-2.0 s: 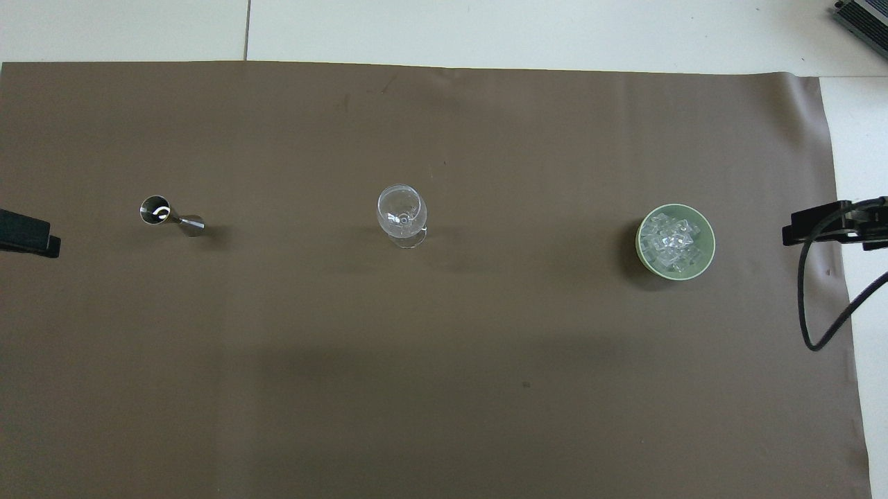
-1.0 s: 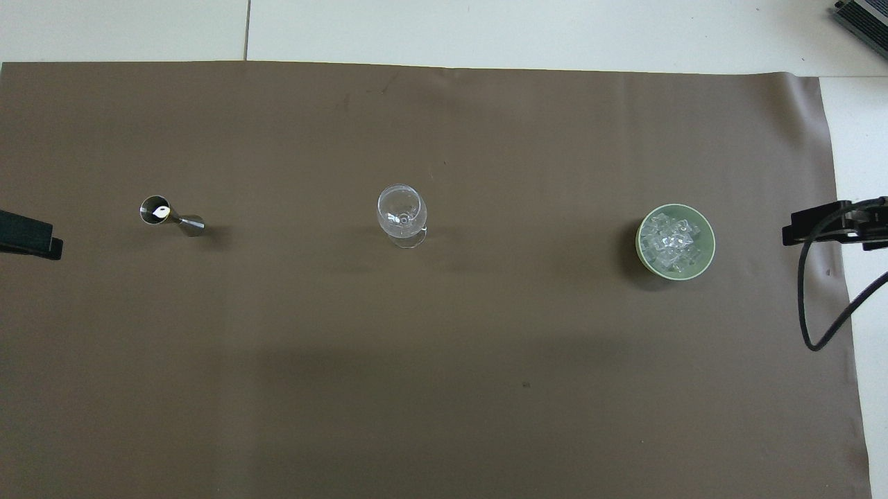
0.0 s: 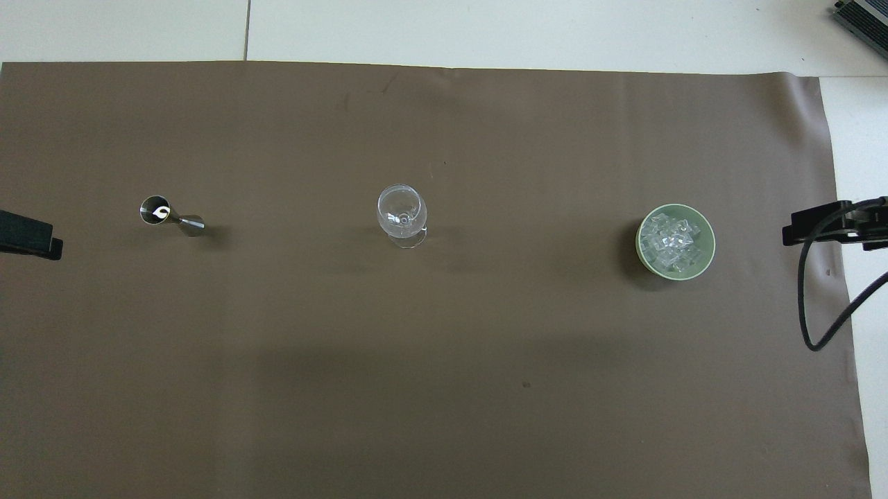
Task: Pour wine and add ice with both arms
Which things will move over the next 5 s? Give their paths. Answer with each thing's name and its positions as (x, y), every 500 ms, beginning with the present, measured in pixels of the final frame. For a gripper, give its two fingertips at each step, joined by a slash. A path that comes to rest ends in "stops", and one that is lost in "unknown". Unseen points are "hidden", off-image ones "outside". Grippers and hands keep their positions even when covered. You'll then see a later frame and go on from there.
robot's left gripper: (50, 249)/outside (50, 249)/outside (50, 249)/outside (64, 249)/outside (60, 253)/outside (50, 252)/outside (45, 251)/outside (23, 246)/outside (25, 235)/outside (40, 221)/outside (35, 218)/outside

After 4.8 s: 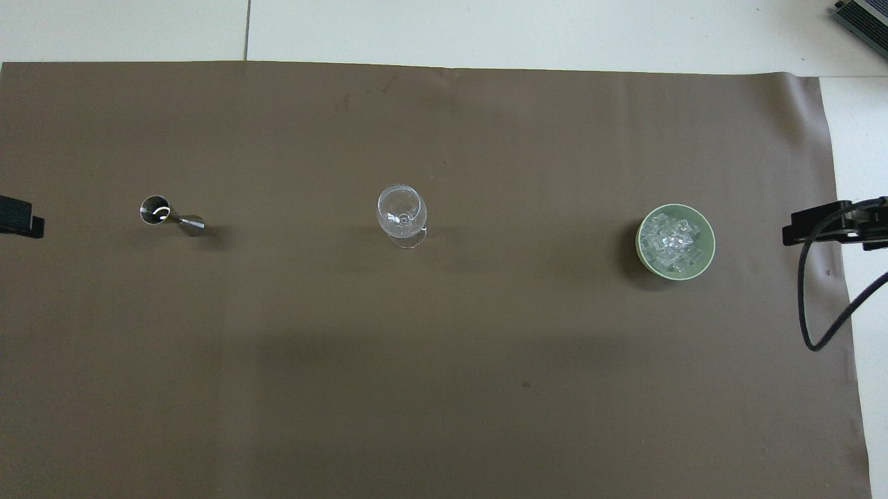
robot's left gripper: (42, 218)/outside (50, 216)/outside (70, 208)/(7, 230) (69, 198)/(23, 234) (87, 187)/(55, 235) (99, 180)/(76, 233) (109, 187)/(95, 241) (105, 197)/(100, 252) (123, 203)/(125, 255) (135, 209)/(142, 257) (147, 212)/(158, 257)

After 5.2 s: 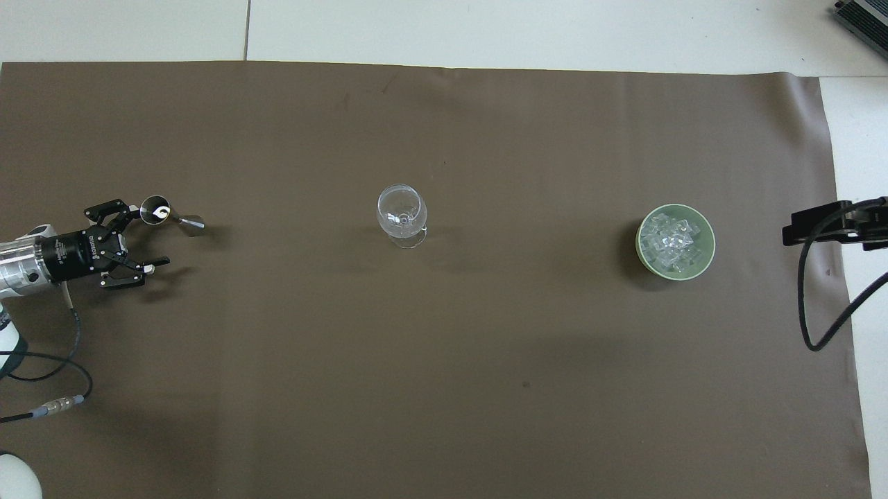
steel jigger: (172, 216) (172, 216) (172, 216) (172, 216) (172, 217) (169, 219) (161, 212) (151, 196) (150, 182) (169, 166) (199, 150)
robot's left gripper: (153, 212)/(165, 257) (163, 203)/(176, 248) (168, 200)/(181, 245) (173, 204)/(183, 237) (179, 214)/(182, 225) (176, 214)/(179, 224) (166, 206)/(169, 216) (158, 191)/(162, 202) (157, 174)/(161, 186) (179, 156)/(182, 169) (204, 143)/(208, 156)

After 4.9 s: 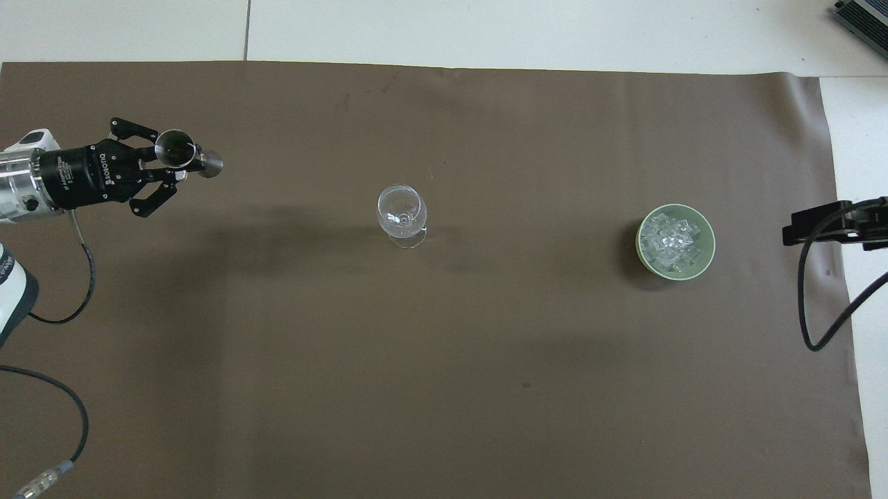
steel jigger: (187, 155) (232, 137) (278, 138) (346, 154) (371, 170) (375, 178) (377, 178) (374, 173) (369, 170) (363, 167) (357, 162)
robot's left gripper: (197, 148)/(200, 162) (240, 132)/(244, 146) (292, 137)/(295, 151) (336, 149)/(340, 163) (353, 158)/(355, 172) (358, 169)/(359, 182) (359, 159)/(360, 173) (358, 153)/(357, 166) (358, 154)/(355, 167) (354, 150)/(350, 161) (352, 145)/(347, 156)

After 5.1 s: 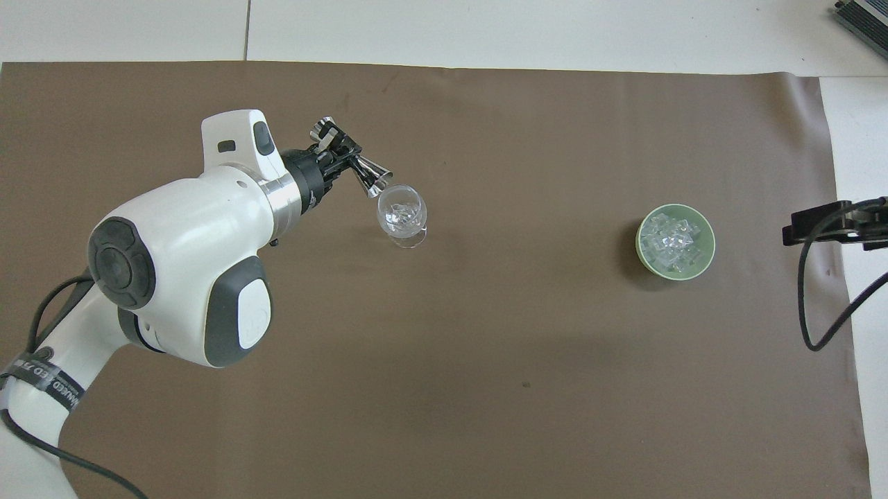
steel jigger: (357, 161) (357, 159) (361, 159) (366, 161) (364, 165) (348, 160) (324, 154) (290, 158) (258, 166) (231, 169) (215, 173)
robot's left gripper: (352, 144)/(346, 155) (356, 145)/(349, 155) (363, 148)/(355, 157) (364, 150)/(357, 160) (360, 150)/(355, 161) (335, 143)/(332, 155) (306, 139)/(305, 151) (275, 145)/(274, 158) (250, 159)/(250, 172) (228, 167)/(229, 179) (204, 175)/(206, 187)
robot's right gripper: (864, 240)/(789, 236) (864, 240)/(789, 236) (864, 240)/(789, 236) (864, 240)/(789, 236) (864, 240)/(789, 236) (864, 240)/(788, 236) (843, 236)/(767, 237) (796, 226)/(728, 228) (734, 220)/(675, 223) (710, 219)/(657, 228) (711, 229)/(662, 240)

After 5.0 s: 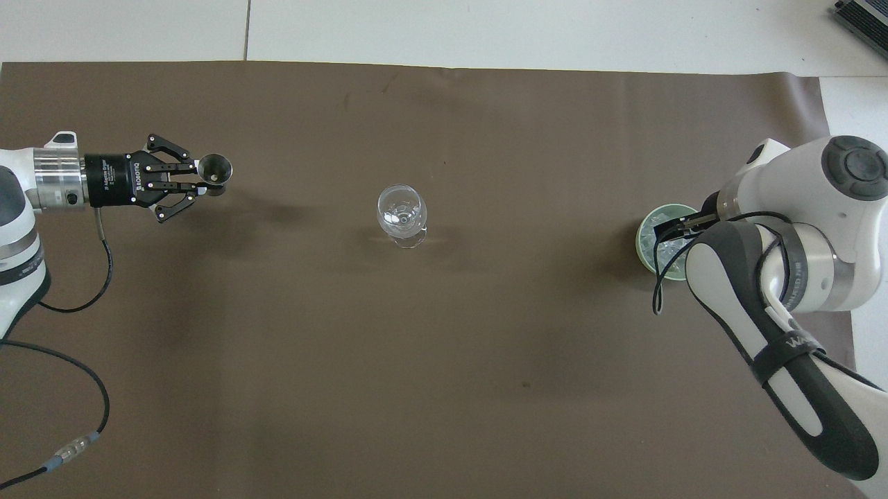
steel jigger: (215, 173) (176, 182) (163, 186) (154, 191) (149, 196) stops
robot's left gripper: (204, 176)/(206, 187) (181, 181)/(183, 192) (162, 187)/(165, 197) (156, 187)/(161, 201) (131, 173)/(146, 215) (100, 163)/(114, 213) (41, 135)/(52, 195) outside outside outside (10, 145)/outside
robot's right gripper: (711, 229)/(661, 240) (700, 237)/(660, 246) (695, 238)/(661, 246) (694, 239)/(665, 246) (686, 241)/(671, 245) (684, 238)/(672, 241) (688, 230)/(675, 232) (651, 210)/(636, 208) (580, 193)/(566, 189) (493, 186)/(478, 179) (432, 195)/(418, 188)

